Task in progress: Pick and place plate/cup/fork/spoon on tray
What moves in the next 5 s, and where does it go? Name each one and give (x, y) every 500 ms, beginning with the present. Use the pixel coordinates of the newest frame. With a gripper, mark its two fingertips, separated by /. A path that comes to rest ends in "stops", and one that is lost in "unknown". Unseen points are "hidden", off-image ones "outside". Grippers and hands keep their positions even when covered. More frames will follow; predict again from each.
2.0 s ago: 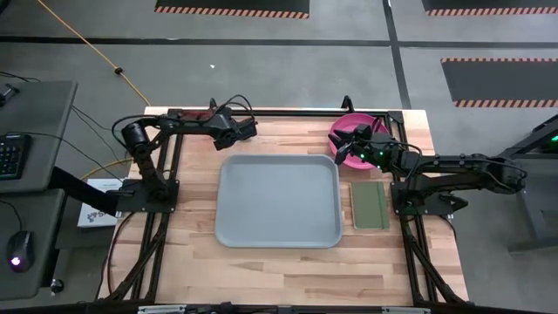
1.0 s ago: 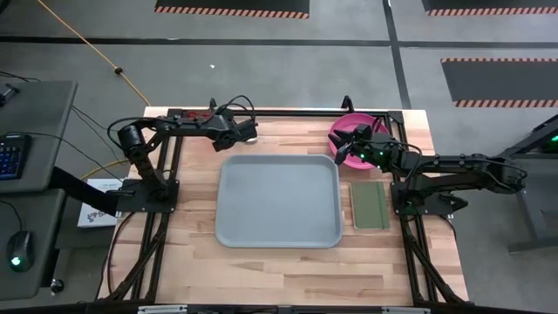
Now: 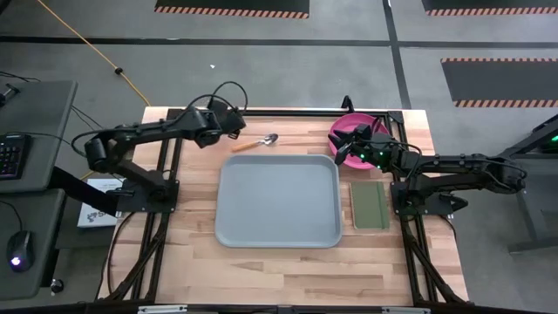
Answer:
robot's left gripper: (215, 115)/(215, 115) (207, 117)/(207, 117) (194, 122)/(195, 122) (195, 124)/(195, 124) (193, 122)/(197, 124) (192, 112)/(199, 116) (202, 117)/(206, 123) (193, 130)/(197, 138) (199, 126)/(202, 135) stops

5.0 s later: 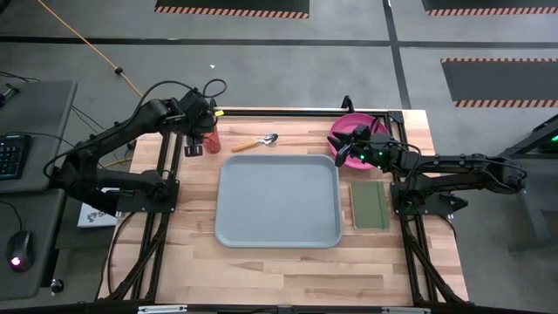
translucent red cup: (208, 136) (208, 132) (208, 117) stops
fork with orange handle: (203, 133) (203, 133) hidden hidden hidden (208, 113) (203, 109) hidden hidden (259, 173) (259, 159)
robot's left gripper: (202, 127)/(203, 136) (203, 130)/(203, 133) (203, 131)/(203, 131) (203, 130)/(203, 130) (206, 123)/(206, 123) (201, 123)/(201, 123) (200, 112)/(200, 112) (219, 142)/(219, 142) (235, 188)/(235, 188) (242, 188)/(242, 188) (247, 182)/(247, 182)
robot's right gripper: (328, 137)/(332, 133) (328, 137)/(332, 134) (328, 137)/(332, 134) (328, 137)/(332, 134) (328, 137)/(332, 134) (328, 137)/(332, 133) (328, 137)/(332, 133) (326, 138)/(330, 135) (313, 159)/(314, 153) (295, 178)/(295, 172) (283, 159)/(285, 156)

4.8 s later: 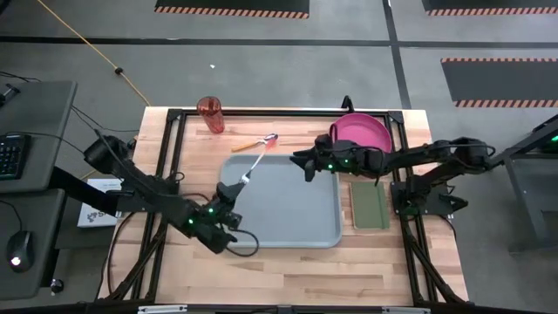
fork with orange handle: (258, 160) (261, 156) (261, 156) (262, 156) (269, 157) (278, 157) (285, 155) (280, 142) (270, 146) (264, 147) (261, 147)
robot's left gripper: (244, 184)/(244, 184) (249, 180)/(249, 180) (251, 181)/(251, 181) (252, 181)/(252, 181) (250, 177)/(251, 180) (237, 166)/(242, 178) (233, 165)/(238, 178) (235, 147)/(237, 159) (238, 148)/(240, 161) (253, 158)/(255, 171) (259, 161)/(258, 176)
robot's right gripper: (290, 159)/(293, 155) (275, 155)/(277, 152) (265, 148)/(268, 145) (266, 146)/(267, 145) (270, 137)/(270, 137) (294, 139)/(294, 139) (295, 145)/(295, 145) (286, 139)/(286, 139) (280, 141)/(280, 141) (275, 146)/(275, 146) (276, 146)/(276, 146)

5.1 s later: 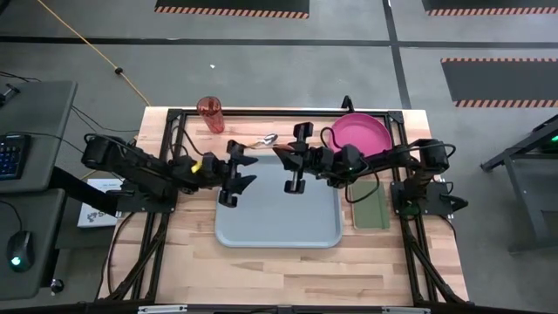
fork with orange handle: (261, 147) (254, 145) (250, 143) (247, 142) (247, 142) (251, 143) (248, 149) (246, 148) (244, 144) (242, 140) (235, 160)
robot's left gripper: (258, 161)/(256, 176) (255, 150)/(254, 167) (255, 145)/(254, 162) (254, 141)/(256, 157) (255, 146)/(256, 162) (261, 151)/(261, 167) (254, 142)/(256, 158) (254, 145)/(254, 155) (256, 145)/(256, 146) (252, 136)/(252, 137) (250, 160)/(250, 161)
robot's right gripper: (276, 146)/(276, 146) (274, 147)/(274, 147) (271, 148)/(271, 148) (267, 149)/(267, 149) (267, 149)/(267, 149) (271, 146)/(271, 146) (268, 153)/(268, 153) (266, 154)/(266, 154) (265, 147)/(265, 144) (272, 145)/(278, 131) (303, 152)/(307, 138)

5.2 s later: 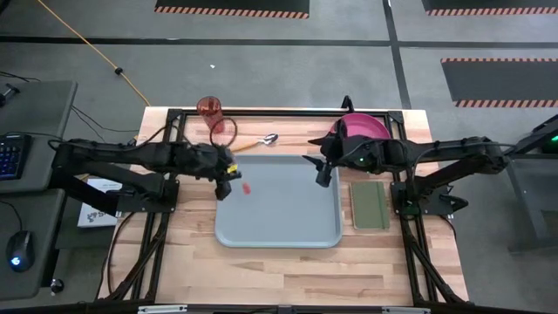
fork with orange handle: (232, 171) (231, 192) (237, 194) (239, 196) (239, 197) (238, 197) (237, 197) stops
robot's left gripper: (240, 175)/(240, 175) (234, 199)/(234, 200) (236, 197)/(237, 199) (236, 191)/(237, 194) (257, 184)/(257, 184) (258, 176)/(258, 176) (247, 171)/(247, 171) (247, 164)/(247, 164) (258, 156)/(258, 156) (243, 158)/(243, 158) (244, 162)/(244, 162)
robot's right gripper: (304, 155)/(309, 142) (302, 158)/(306, 146) (302, 158)/(307, 146) (302, 159)/(307, 146) (302, 158)/(307, 146) (302, 159)/(307, 146) (303, 159)/(307, 146) (303, 158)/(308, 145) (331, 154)/(339, 145) (344, 159)/(353, 154) (344, 167)/(352, 161)

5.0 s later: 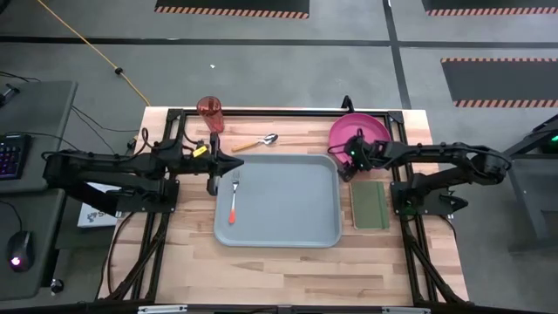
pink plate: (360, 140) (363, 137) (337, 153) (304, 175) (284, 188) (283, 191) stops
robot's right gripper: (344, 167)/(352, 161) (349, 165)/(353, 162) (323, 151)/(323, 151) (290, 202)/(290, 202) (286, 222)/(286, 222) (287, 228)/(287, 224) (288, 233)/(287, 222) (314, 213)/(315, 202) (311, 182)/(314, 171) (308, 152)/(313, 142) (307, 153)/(313, 143)

